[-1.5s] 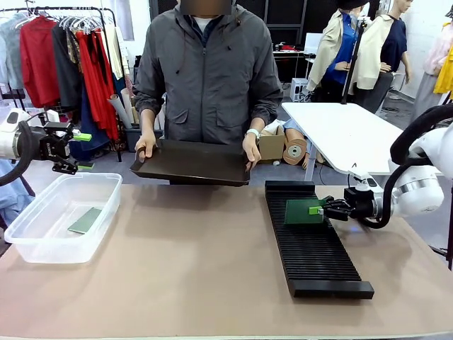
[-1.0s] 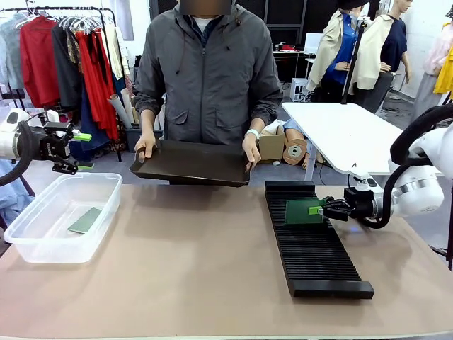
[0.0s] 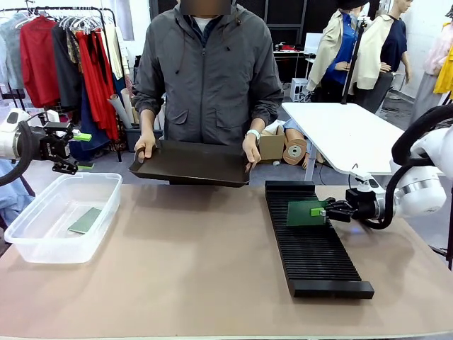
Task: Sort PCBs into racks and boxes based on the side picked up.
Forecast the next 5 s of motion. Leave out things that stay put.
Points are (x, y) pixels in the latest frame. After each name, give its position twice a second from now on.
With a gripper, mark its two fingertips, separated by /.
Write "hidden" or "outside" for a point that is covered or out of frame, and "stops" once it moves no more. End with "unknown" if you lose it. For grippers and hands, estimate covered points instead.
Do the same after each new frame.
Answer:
robot's right gripper: (313, 211)/(313, 212) (313, 210)/(313, 211) (312, 210)/(313, 211) (313, 213)/(313, 213) (312, 213)/(312, 213) (312, 213)/(312, 213) (311, 210)/(314, 214) (312, 203)/(319, 212) (314, 203)/(322, 214) stops

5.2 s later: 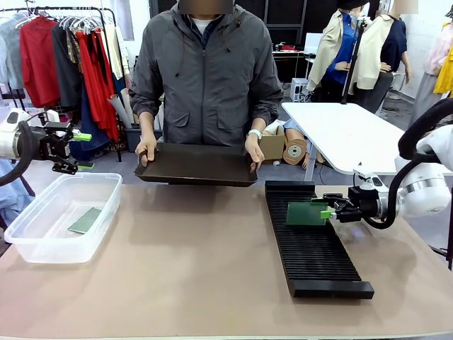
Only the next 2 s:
robot's right gripper: (314, 203)/(322, 213) (316, 182)/(327, 190) (326, 174)/(337, 165) (332, 169)/(342, 149) (333, 170)/(343, 149)

